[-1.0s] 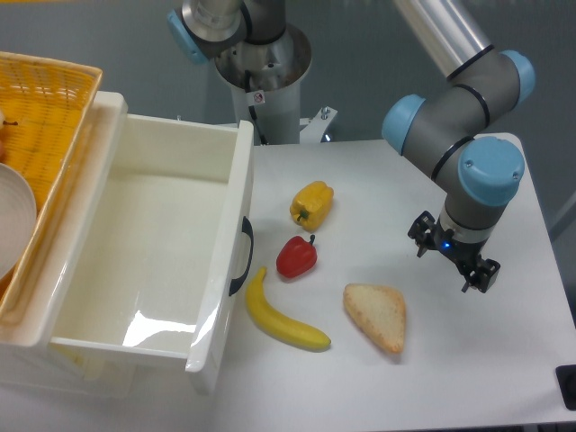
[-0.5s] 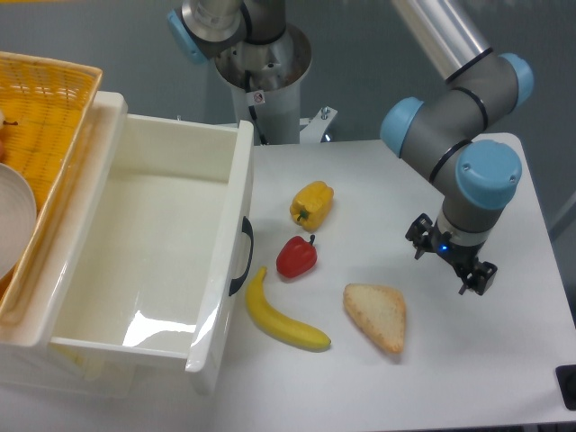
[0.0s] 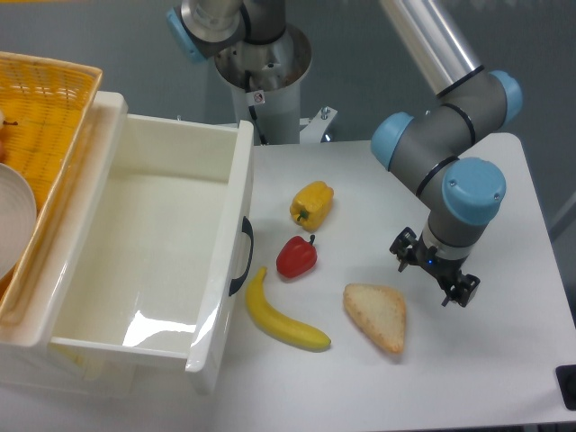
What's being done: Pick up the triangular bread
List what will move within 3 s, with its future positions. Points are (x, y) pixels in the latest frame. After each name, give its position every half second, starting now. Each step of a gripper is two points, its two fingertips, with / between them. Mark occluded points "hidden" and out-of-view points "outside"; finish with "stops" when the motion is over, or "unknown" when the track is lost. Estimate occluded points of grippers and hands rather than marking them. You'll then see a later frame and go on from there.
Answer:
triangular bread slice: (379, 313) (379, 313) (379, 313) (379, 315) (373, 321) (376, 325) (405, 309)
gripper: (447, 298)/(406, 268) (438, 302)/(396, 276) (424, 309)/(384, 282) (417, 303)/(393, 287) (400, 305)/(389, 296) (395, 301)/(395, 301) (425, 285)/(425, 285)

